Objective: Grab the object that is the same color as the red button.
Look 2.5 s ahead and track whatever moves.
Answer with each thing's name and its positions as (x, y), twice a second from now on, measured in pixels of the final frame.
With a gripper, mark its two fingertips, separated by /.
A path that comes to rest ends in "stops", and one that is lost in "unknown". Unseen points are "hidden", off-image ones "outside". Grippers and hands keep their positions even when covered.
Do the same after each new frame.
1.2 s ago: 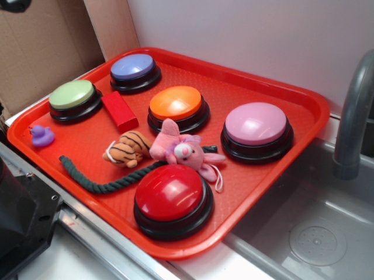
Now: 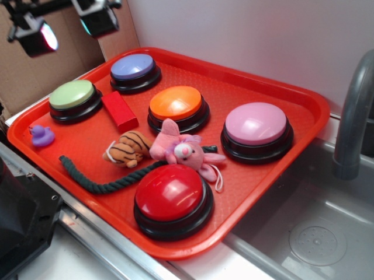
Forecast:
red rectangular block: (120, 111) (120, 111) (120, 111) (120, 111) (117, 109) (114, 106)
robot's right gripper: (59, 55)/(106, 38) (87, 93)/(126, 74) (97, 116)/(134, 99) (106, 122)/(141, 105) (110, 122)/(135, 110) (107, 99)/(135, 92)

